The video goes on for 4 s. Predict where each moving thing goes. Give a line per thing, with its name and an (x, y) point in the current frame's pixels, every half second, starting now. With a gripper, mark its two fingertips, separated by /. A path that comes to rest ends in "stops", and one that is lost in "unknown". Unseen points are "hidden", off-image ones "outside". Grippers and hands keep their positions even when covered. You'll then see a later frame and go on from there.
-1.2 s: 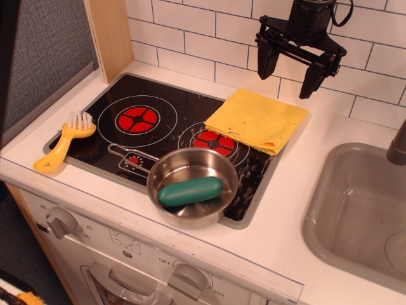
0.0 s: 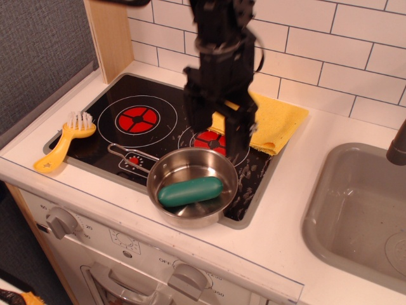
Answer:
green toy cucumber: (190, 191) (190, 191) (189, 191) (195, 151) (199, 118) (175, 110) (160, 116) (161, 118) (161, 119)
black robot gripper: (198, 132)/(233, 156) (184, 175)/(214, 199) (181, 186)/(204, 212) (187, 148)/(208, 165) (190, 116)/(210, 127) (166, 109)/(185, 120) (147, 114)/(171, 126) (146, 100)/(178, 115) (145, 92)/(181, 109)

